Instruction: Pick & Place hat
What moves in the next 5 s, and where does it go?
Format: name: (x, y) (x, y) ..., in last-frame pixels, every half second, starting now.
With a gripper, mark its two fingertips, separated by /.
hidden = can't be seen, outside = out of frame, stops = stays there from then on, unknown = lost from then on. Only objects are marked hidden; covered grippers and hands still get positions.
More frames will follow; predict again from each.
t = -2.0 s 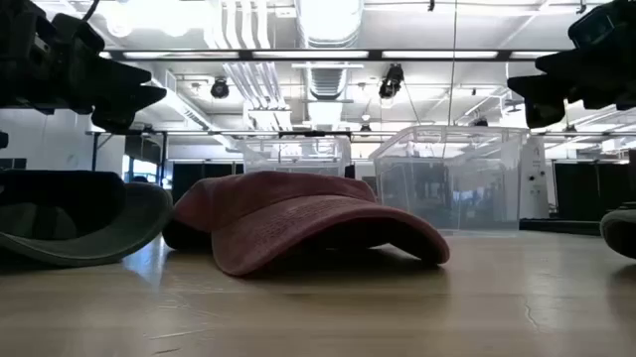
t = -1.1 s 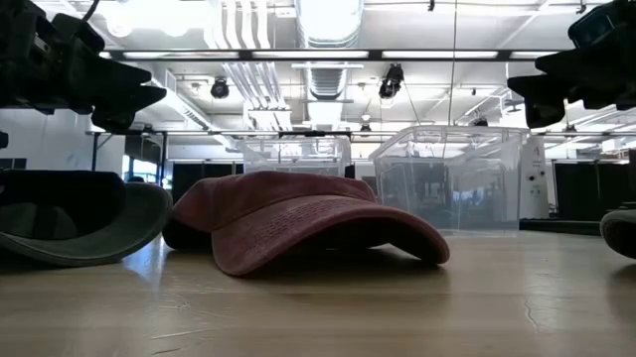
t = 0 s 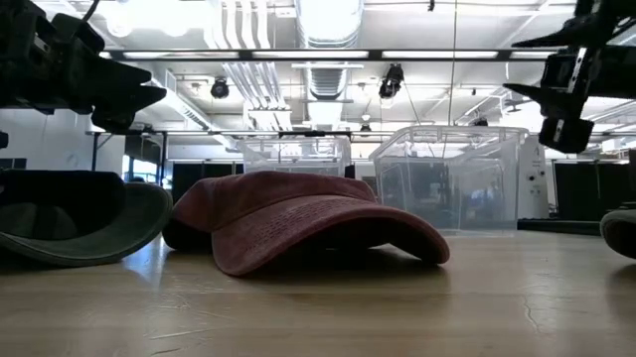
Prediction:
red baseball cap: (303, 222) (303, 222) (303, 222) (303, 222) (303, 222) (303, 222) (303, 222) (282, 218) (265, 211) (250, 203) (316, 207)
robot's right gripper: (510, 50)/(503, 85) (471, 72)/(479, 105) (474, 136)/(508, 166) (393, 126)/(427, 157) (389, 155)/(432, 193) (438, 151)/(506, 206) (358, 184)/(412, 241) (293, 193)/(329, 238) (300, 170)/(325, 202) (325, 158)/(326, 159) outside

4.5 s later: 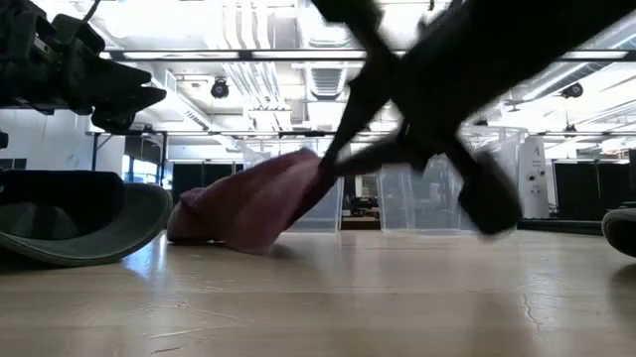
red baseball cap: (250, 203) (316, 207) (382, 210) (447, 213) (447, 213) (447, 213) (447, 213) (378, 216) (309, 218) (240, 220) (236, 220)
dark green baseball cap: (70, 217) (70, 217) (70, 217) (70, 217) (70, 217) (70, 217) (70, 217) (65, 217) (60, 217) (55, 216) (53, 216)
robot's right gripper: (325, 158)/(326, 159) outside (395, 8)/(398, 15) (352, 159)/(366, 177) (370, 186)/(372, 197) (426, 126)/(394, 145) (309, 126)/(265, 124) (205, 202)/(230, 206) (260, 77)/(291, 97) (407, 137)/(443, 164) (407, 208)/(433, 234)

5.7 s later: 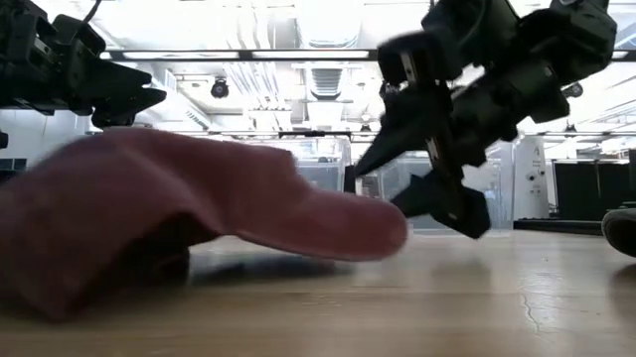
red baseball cap: (174, 213) (119, 198) (124, 213) (250, 131) (319, 99) (303, 144) (290, 180) stops
robot's left gripper: (161, 99)/(150, 88) (161, 99)/(150, 88) (162, 100)/(151, 89) (162, 100)/(151, 89) (162, 100)/(151, 89) (162, 100)/(151, 89) (162, 100)/(151, 89) (162, 100)/(151, 89) (162, 100)/(151, 89) (159, 77)/(150, 48) (170, 104)/(171, 78)
robot's right gripper: (350, 180)/(368, 220) (261, 159)/(282, 205) (228, 139)/(229, 142) outside (326, 89)/(326, 89) (299, 95)/(309, 103) (267, 25)/(282, 57) (130, 140)/(159, 170) (126, 172)/(159, 195) (278, 79)/(303, 110) (377, 71)/(397, 103)

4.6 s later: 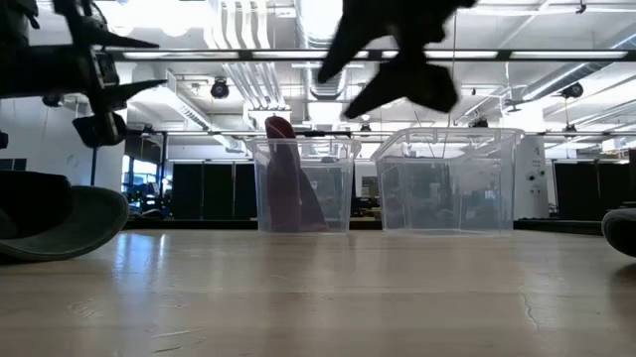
dark green baseball cap: (35, 216) (35, 216) (35, 216) (35, 216) (30, 217) (52, 198) (155, 141) (225, 101) (247, 84) (289, 66) (359, 49)
robot's left gripper: (163, 81)/(158, 53) (172, 89)/(172, 61) (131, 121)/(120, 105) (139, 167)/(116, 165) (117, 210)/(91, 206) (114, 184)/(114, 184) (240, 44)/(240, 44) (278, 35)/(278, 35) (292, 12)/(292, 12) (285, 11)/(286, 2) outside
robot's right gripper: (319, 84)/(343, 114) (388, 73)/(407, 105) (411, 91)/(429, 121) (413, 89)/(428, 119) (416, 89)/(432, 119) (431, 61)/(443, 98) outside/(387, 31) outside/(378, 28) outside/(369, 24) (371, 20)/(371, 21) outside

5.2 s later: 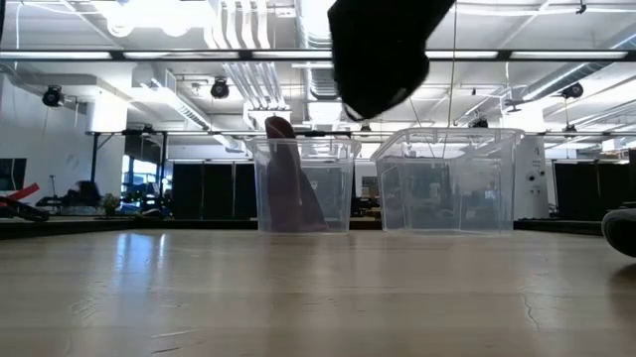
dark green baseball cap: (388, 42) (418, 99) (449, 156) (461, 178) stops
dark gray baseball cap: (631, 231) (631, 231) (631, 231) (631, 231) (631, 231) (627, 232) (610, 237) (592, 243) (565, 244) (542, 240) (530, 241)
robot's left gripper: outside (215, 4)/outside (203, 41)/(216, 10) (204, 36)/(217, 3) (221, 30)/outside (359, 132)/(375, 84) (420, 209)/(453, 175) (378, 182)/(407, 152) (345, 214)/(373, 168) (349, 206)/(377, 158) (351, 208)/(380, 160)
robot's right gripper: outside (487, 90)/(488, 90) (485, 118)/(490, 118) (444, 68)/(457, 78) (598, 56)/(614, 77) outside outside outside (542, 179)/(558, 198) (484, 154)/(500, 173) (594, 192)/(602, 214)

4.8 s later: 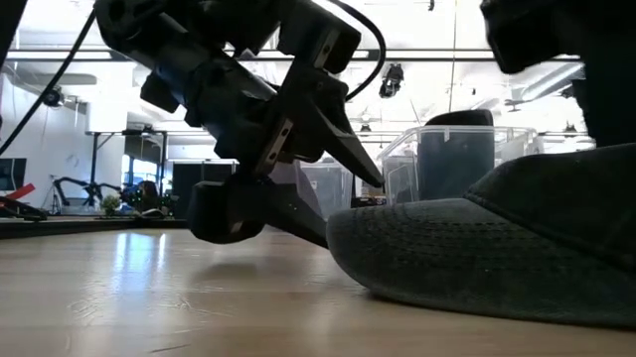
dark gray baseball cap: (542, 240) (512, 243) (482, 223) (435, 122) (397, 42) hidden hidden hidden hidden hidden (401, 2)
robot's left gripper: (345, 213)/(374, 164) (354, 206)/(382, 158) (367, 152)/(374, 135) outside outside outside outside outside outside outside outside
robot's right gripper: (594, 140)/(601, 167) (469, 212)/(485, 235) (452, 98)/(462, 126) outside outside outside outside outside outside outside outside

